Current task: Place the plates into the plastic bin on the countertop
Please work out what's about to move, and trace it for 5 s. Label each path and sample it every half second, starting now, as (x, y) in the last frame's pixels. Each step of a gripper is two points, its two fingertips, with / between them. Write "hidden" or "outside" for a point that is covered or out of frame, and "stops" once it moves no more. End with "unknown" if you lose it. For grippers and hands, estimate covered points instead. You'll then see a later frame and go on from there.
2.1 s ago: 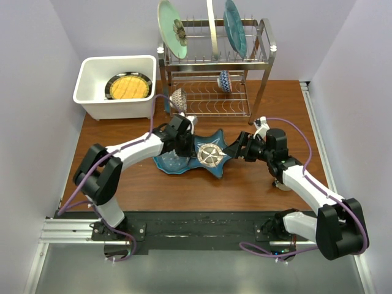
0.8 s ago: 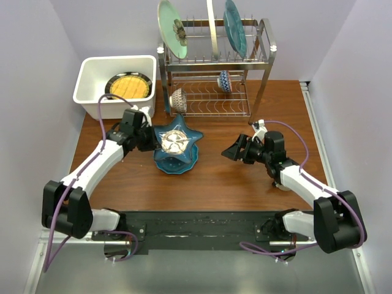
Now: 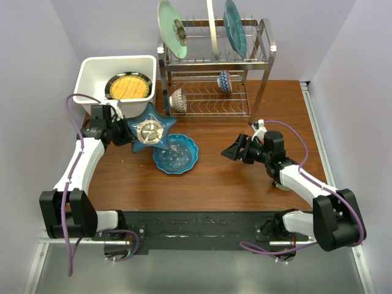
blue star-shaped dish: (150, 130) (138, 117) (132, 102) (128, 88) (125, 77) (124, 74) (125, 75) (127, 82) stops
robot's left gripper: (136, 139)/(136, 139) (125, 128)/(125, 128) (122, 115)/(122, 115) (116, 100)/(116, 100) (114, 89)/(114, 89) (113, 81)/(113, 81) (114, 85)/(114, 85) (117, 94)/(117, 93) (115, 90)/(120, 87) (104, 76)/(116, 67) (103, 73)/(117, 64)

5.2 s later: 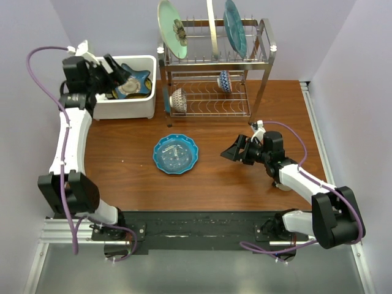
clear glass plate: (175, 156) (175, 156) (175, 156) (175, 156) (175, 156) (174, 156) (173, 155) (179, 153) (188, 152) (200, 154) (206, 152)
robot's left gripper: (115, 81)/(130, 74) (141, 123)/(155, 118) (158, 147)/(173, 144) (157, 149)/(172, 146) (157, 153)/(172, 149) (157, 153)/(172, 150) (155, 154)/(170, 150) (151, 152)/(165, 149) (157, 153)/(168, 150) (149, 143)/(161, 139) (148, 157)/(158, 154)
robot's right gripper: (222, 154)/(233, 156) (214, 159)/(226, 161) (203, 157)/(213, 158) (197, 152)/(203, 153) (188, 150)/(194, 151) (185, 154)/(189, 154) (189, 154)/(189, 154) (194, 150)/(194, 150) (204, 151)/(204, 151) (218, 154)/(218, 154) (222, 153)/(222, 153)

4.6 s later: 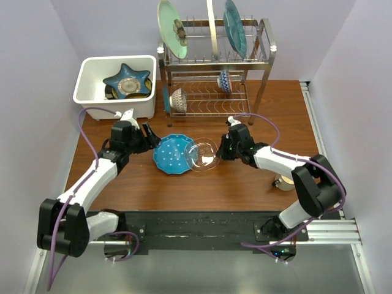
blue polka-dot plate: (175, 154) (175, 154) (176, 153) (175, 151) (164, 147) (156, 136) (148, 125) (137, 106) (131, 96) (128, 87) (127, 81)
clear glass plate: (202, 154) (207, 152) (210, 150) (213, 149) (212, 150) (211, 154) (211, 158) (210, 165) stops
robot's left gripper: (147, 143)/(159, 140) (149, 159)/(157, 156) (160, 153)/(160, 153) (155, 155)/(155, 155) (144, 153)/(144, 153) (136, 141)/(136, 141) (126, 131)/(126, 131) (116, 115)/(116, 115) (109, 102)/(109, 102) (107, 97)/(107, 97) (108, 91)/(108, 91)
robot's right gripper: (218, 155)/(218, 155) (223, 152)/(223, 152) (227, 150)/(227, 150) (229, 150)/(229, 150) (229, 151)/(229, 151) (228, 152)/(228, 152) (226, 158)/(226, 158) (225, 164)/(225, 164) (221, 163)/(227, 164) stops

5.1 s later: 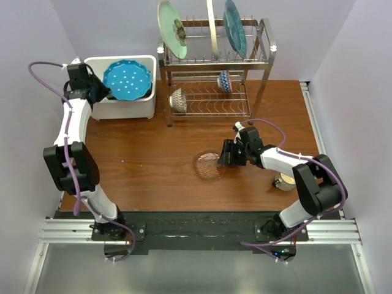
robot's left gripper: (109, 90)/(109, 90) (109, 84)/(109, 84) (112, 90)/(112, 90) (110, 89)/(112, 87) (96, 79)/(107, 68) (117, 95)/(130, 85) (148, 135)/(160, 129) (175, 154)/(188, 151) (187, 159)/(197, 159) (192, 161)/(198, 160) (194, 161)/(197, 161)

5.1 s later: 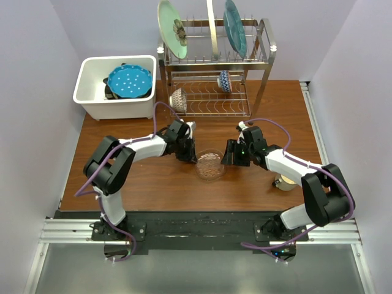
clear glass plate: (211, 165) (211, 165) (206, 163) (194, 155) (181, 146) (164, 130) (148, 114) (133, 102) (131, 88) (130, 76) (130, 76)
robot's left gripper: (195, 161)/(196, 161) (196, 160)/(196, 160) (193, 158)/(193, 158) (178, 150)/(178, 150) (164, 144)/(164, 144) (144, 130)/(144, 130) (129, 113)/(129, 113) (116, 106)/(116, 106) (112, 88)/(112, 88) (113, 80)/(113, 80) (114, 80)/(114, 80)

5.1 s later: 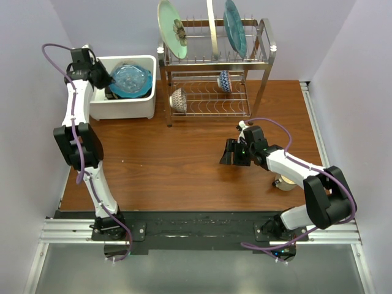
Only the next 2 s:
robot's left gripper: (114, 81)/(114, 81) (106, 85)/(118, 77) (106, 81)/(123, 71) (124, 96)/(142, 91) (137, 121)/(156, 118)
robot's right gripper: (221, 162)/(233, 162) (222, 161)/(234, 162) (221, 161)/(235, 162) (225, 157)/(243, 158) (239, 150)/(260, 150)

